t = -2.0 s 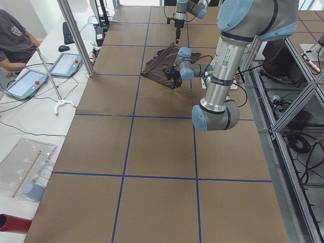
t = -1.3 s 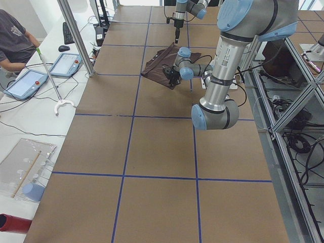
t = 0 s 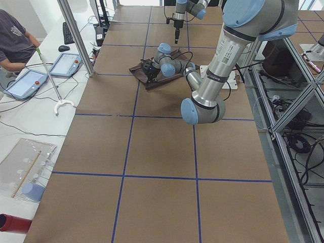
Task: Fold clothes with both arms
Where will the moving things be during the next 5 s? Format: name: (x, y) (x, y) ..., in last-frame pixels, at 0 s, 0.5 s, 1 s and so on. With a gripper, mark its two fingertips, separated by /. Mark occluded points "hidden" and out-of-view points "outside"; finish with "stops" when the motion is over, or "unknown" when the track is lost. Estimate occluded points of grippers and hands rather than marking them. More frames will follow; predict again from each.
dark brown cloth: (159, 69) (154, 72) (152, 73) stops
robot's left gripper: (147, 83)/(147, 83) (128, 84)/(128, 84) (123, 79)/(123, 79) (122, 79)/(121, 73) (132, 81)/(132, 71) (138, 81)/(138, 71) (139, 81)/(139, 71) (139, 81)/(139, 70) stops
robot's right gripper: (176, 45)/(176, 42) (175, 45)/(176, 42) (175, 45)/(175, 42) (175, 46)/(175, 43) (171, 53)/(172, 48) (176, 62)/(176, 55) (177, 63)/(177, 56) (177, 62)/(177, 55) (178, 62)/(177, 55) (177, 62)/(177, 54) (176, 60)/(175, 52)

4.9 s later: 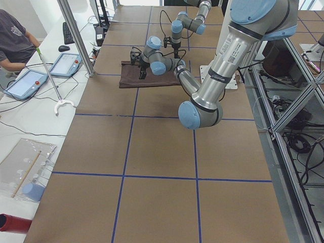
robot's left gripper: (140, 79)/(139, 68) (140, 78)/(140, 67) (140, 78)/(140, 67) (140, 78)/(140, 67) (140, 79)/(140, 68) (140, 79)/(140, 68) (140, 79)/(140, 68) (141, 77)/(140, 66) (143, 76)/(143, 65) (157, 76)/(155, 65) (175, 78)/(170, 69)
robot's right gripper: (176, 60)/(176, 52) (175, 58)/(175, 50) (172, 55)/(172, 47) (167, 59)/(166, 52) (170, 63)/(169, 55) (171, 63)/(170, 55) (170, 60)/(169, 53) (170, 55)/(170, 47) (165, 53)/(166, 46) (163, 53)/(164, 47) (163, 52)/(163, 46)

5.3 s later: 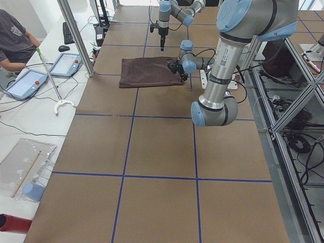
robot's left gripper: (181, 82)/(175, 74) (185, 87)/(178, 79) (185, 87)/(179, 80) (185, 85)/(181, 82) (183, 82)/(183, 82) (180, 81)/(180, 81) stops
robot's right gripper: (162, 52)/(163, 46) (162, 52)/(163, 46) (162, 51)/(162, 46) (162, 51)/(163, 45) (162, 50)/(163, 45) (163, 52)/(166, 47) (170, 59)/(174, 54) (173, 61)/(177, 56) (174, 62)/(179, 56) stops

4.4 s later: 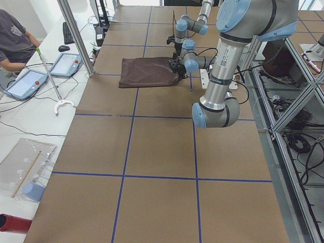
robot's left gripper: (180, 80)/(179, 80) (180, 80)/(179, 80) (180, 80)/(179, 79) (180, 80)/(179, 79) (180, 80)/(179, 79) (180, 79)/(179, 79) (183, 76)/(183, 76) (189, 76)/(189, 76) (178, 71)/(178, 70) (149, 74)/(148, 73) (130, 78)/(130, 76)
robot's right gripper: (175, 62)/(179, 57) (176, 63)/(179, 58) (176, 63)/(179, 59) (176, 62)/(179, 60) (177, 62)/(177, 62) (176, 62)/(176, 62) (180, 60)/(181, 59) (184, 58)/(185, 58) (172, 56)/(172, 56) (150, 56)/(150, 56) (137, 56)/(138, 56)

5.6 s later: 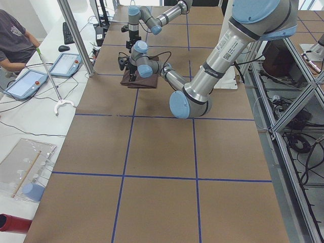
robot's left gripper: (130, 81)/(127, 71) (124, 88)/(123, 76) (109, 114)/(115, 103) (105, 155)/(117, 143) (121, 176)/(131, 160) (128, 180)/(136, 163) (132, 177)/(138, 160) stops
robot's right gripper: (131, 54)/(138, 50) (129, 49)/(135, 45) (132, 28)/(135, 24) (149, 11)/(150, 7) (156, 6)/(156, 3) (159, 4)/(160, 1) (161, 3)/outside (162, 5)/(164, 2) stops

